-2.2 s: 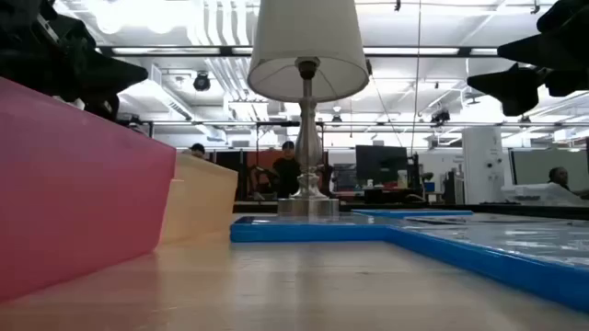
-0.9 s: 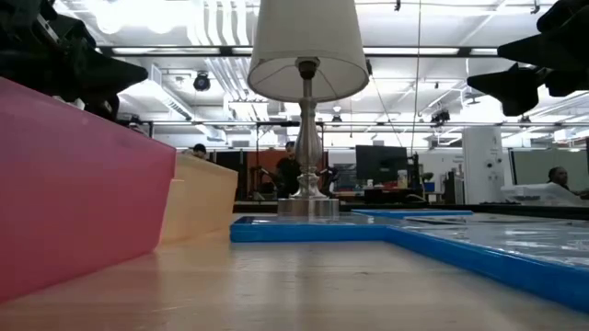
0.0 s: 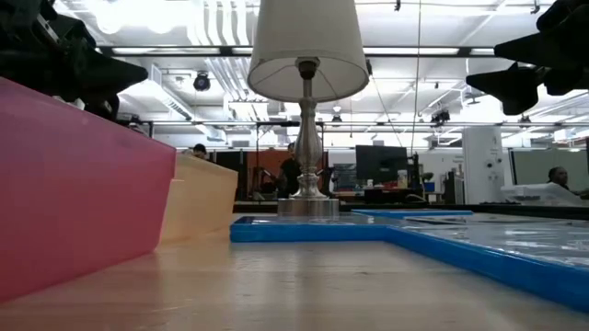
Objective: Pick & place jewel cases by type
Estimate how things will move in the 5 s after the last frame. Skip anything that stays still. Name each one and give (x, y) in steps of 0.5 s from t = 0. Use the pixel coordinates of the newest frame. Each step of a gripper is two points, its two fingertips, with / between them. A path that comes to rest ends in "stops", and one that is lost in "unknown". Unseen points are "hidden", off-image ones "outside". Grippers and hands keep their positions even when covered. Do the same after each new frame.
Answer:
robot's left gripper: (151, 91)/(151, 91) (152, 91)/(152, 91) (156, 62)/(153, 54) outside outside outside outside (372, 19)/outside (383, 72)/(404, 48) (372, 109)/(393, 95) (390, 139)/(410, 140)
robot's right gripper: (491, 55)/(466, 82) (491, 61)/(465, 77) (491, 57)/(465, 76) (493, 4)/(467, 42) outside outside outside outside/(473, 9) (465, 41)/(484, 51) (463, 95)/(488, 102) (453, 89)/(477, 100)

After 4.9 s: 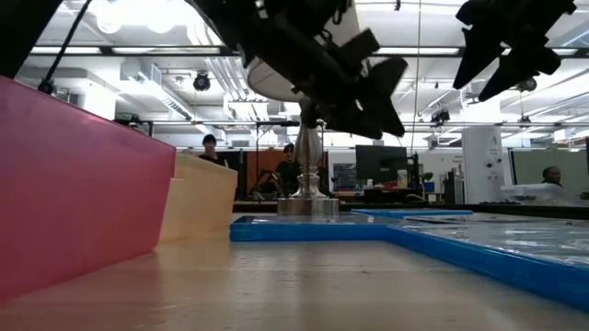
robot's left gripper: (383, 138)/(403, 136) (390, 168)/(409, 172) (374, 181)/(392, 183) (377, 184)/(394, 185) (376, 197)/(394, 199) (374, 199)/(393, 201) (375, 203)/(395, 204) (389, 202)/(410, 199) (391, 203)/(413, 198) (397, 206)/(421, 198) (406, 202)/(430, 191)
robot's right gripper: (454, 89)/(478, 100) (450, 84)/(474, 96) (472, 119)/(502, 126) (479, 158)/(505, 162) (470, 148)/(494, 153) (467, 145)/(494, 152) (458, 165)/(486, 167) (431, 171)/(455, 172) (401, 184)/(422, 186) (386, 202)/(405, 202) (393, 213)/(413, 213)

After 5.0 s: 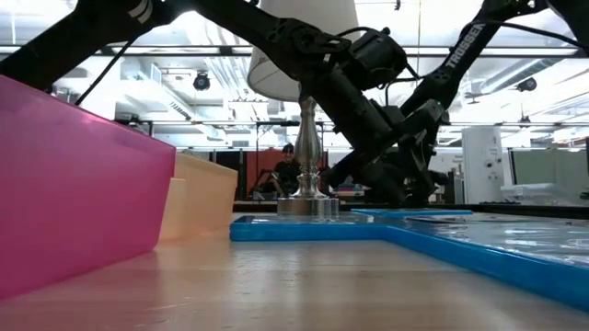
slim blue jewel case: (412, 213) (416, 213) (418, 213) (418, 213) (419, 213) (419, 213) (424, 213) (434, 214) stops
robot's left gripper: (406, 202)/(430, 191) (394, 200)/(418, 192) (397, 217)/(412, 213) (405, 219)/(405, 219) (393, 223)/(393, 223) (389, 222)/(389, 222) (379, 218)/(379, 218) (378, 215)/(378, 215) (381, 214)/(381, 214) (384, 205)/(384, 205) (429, 195)/(429, 195)
robot's right gripper: (393, 213)/(413, 213) (405, 212)/(425, 212) (403, 208)/(422, 207) (401, 208)/(420, 207) (416, 214)/(434, 212) (425, 215)/(443, 213) (446, 215)/(463, 211) (462, 215)/(482, 212) (472, 216)/(493, 213) (472, 201)/(494, 197) (462, 195)/(482, 198)

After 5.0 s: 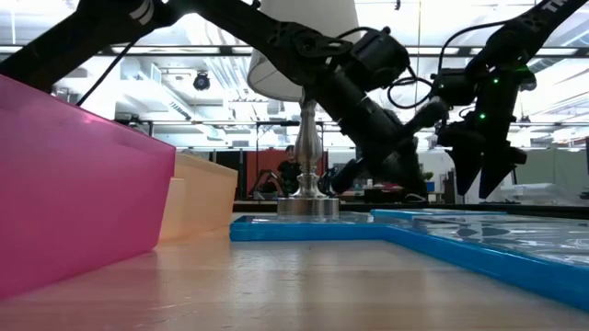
robot's left gripper: (429, 195)/(429, 195) (455, 178)/(455, 178) (446, 186)/(466, 166) (436, 175)/(454, 152) (413, 182)/(431, 162) (392, 207)/(411, 189) (383, 213)/(401, 196) (382, 212)/(400, 195) (383, 211)/(401, 194) (394, 215)/(410, 197) (393, 216)/(410, 198)
robot's right gripper: (462, 195)/(482, 198) (479, 198)/(481, 198) (483, 198)/(483, 198) (484, 200)/(484, 200) (479, 203)/(479, 203) (477, 209)/(477, 209) (477, 214)/(477, 214) stops

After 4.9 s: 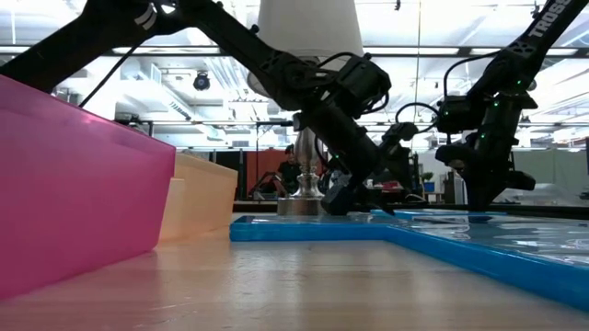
slim blue jewel case: (436, 214) (436, 214) (436, 214) (436, 214) (436, 214) (436, 214) (437, 214) (438, 214) (442, 210) (444, 204) (445, 196)
robot's left gripper: (395, 216)/(411, 198) (393, 200)/(412, 185) (396, 196)/(412, 180) (391, 191)/(406, 175) (389, 195)/(404, 180) (391, 207)/(406, 191) (392, 208)/(407, 192) (401, 216)/(416, 200) (412, 205)/(426, 188) (418, 188)/(431, 170) (424, 179)/(435, 162)

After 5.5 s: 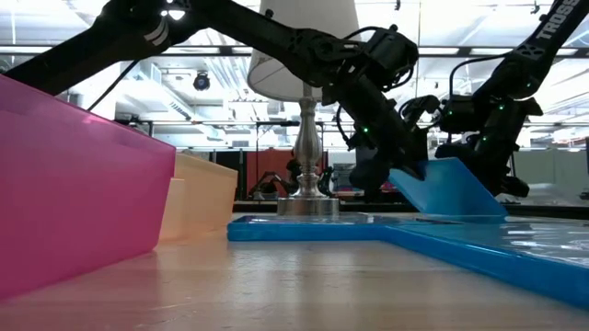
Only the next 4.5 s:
slim blue jewel case: (446, 189) (444, 178) (433, 129) (362, 79) (276, 58) (207, 41) (120, 91) (106, 140) (120, 145) (115, 167)
robot's left gripper: (424, 177)/(427, 174) (421, 161)/(421, 160) (406, 108)/(407, 107) (349, 59)/(350, 58) (258, 40)/(258, 39) (208, 16)/(207, 15) (117, 74)/(116, 73) (81, 121)/(80, 120) (93, 130)/(89, 126) (95, 159)/(87, 152)
robot's right gripper: (469, 221)/(469, 221) (469, 212)/(469, 212) (464, 189)/(464, 189) (466, 188)/(466, 188) (459, 176)/(459, 177) (454, 146)/(454, 146) (455, 136)/(455, 136) stops

